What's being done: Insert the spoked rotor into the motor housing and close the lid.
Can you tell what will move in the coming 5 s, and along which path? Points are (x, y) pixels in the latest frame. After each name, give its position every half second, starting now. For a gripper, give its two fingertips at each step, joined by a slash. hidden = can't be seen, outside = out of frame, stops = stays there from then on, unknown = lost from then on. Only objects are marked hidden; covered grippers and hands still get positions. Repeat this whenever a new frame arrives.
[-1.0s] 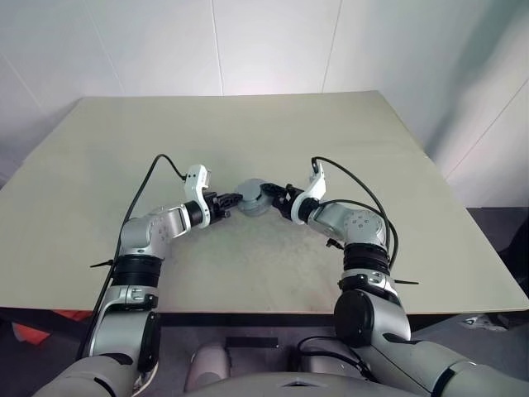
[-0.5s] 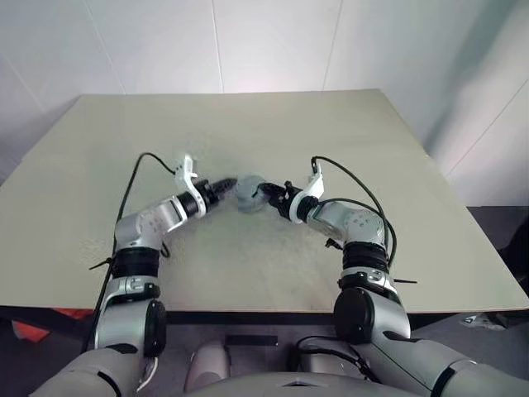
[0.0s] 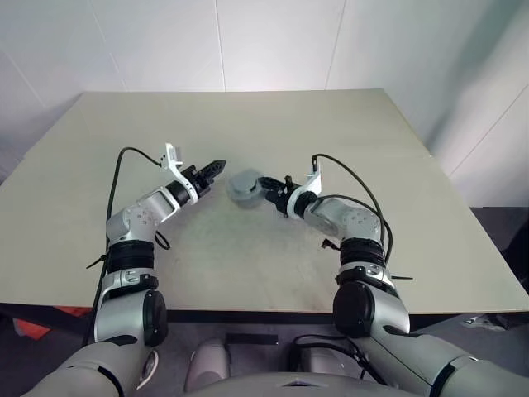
gray round lidded motor housing: (247, 189) (254, 139) (239, 139) (231, 145) (229, 149) (197, 155) (151, 176) (138, 178) (135, 178) stops
left gripper: (226, 161)/(222, 168) (218, 156)/(215, 164) (224, 147)/(223, 162) (235, 133)/(230, 156) (237, 136)/(231, 158) (202, 143)/(199, 163) (154, 162)/(155, 180) (131, 156)/(134, 180) (101, 143)/(105, 172) (209, 157)/(191, 156) (242, 157)/(217, 143)
right gripper: (258, 179)/(264, 195) (266, 136)/(269, 153) (253, 134)/(256, 152) (245, 139)/(250, 157) (244, 145)/(250, 163) (266, 140)/(274, 160) (271, 143)/(279, 163) (268, 154)/(277, 173) (256, 154)/(267, 171) (295, 170)/(315, 165) (329, 172)/(353, 160)

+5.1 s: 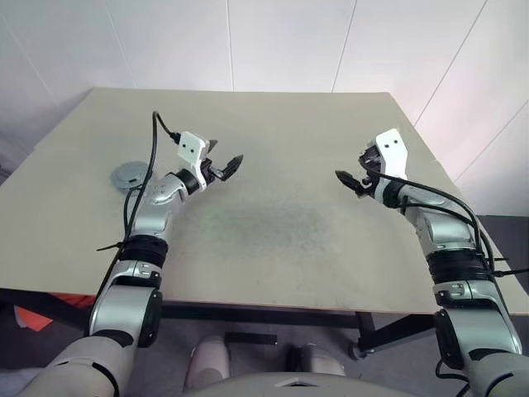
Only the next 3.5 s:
left gripper: (243, 156)/(217, 141) (265, 189)/(246, 170) (269, 195)/(249, 177) (262, 192)/(242, 174) (262, 189)/(241, 172) (266, 185)/(245, 169) (265, 188)/(244, 170) (263, 190)/(241, 174)
right gripper: (335, 171)/(360, 159) (319, 178)/(337, 163) (312, 187)/(330, 171) (313, 183)/(331, 168) (316, 182)/(334, 167) (319, 183)/(338, 168) stops

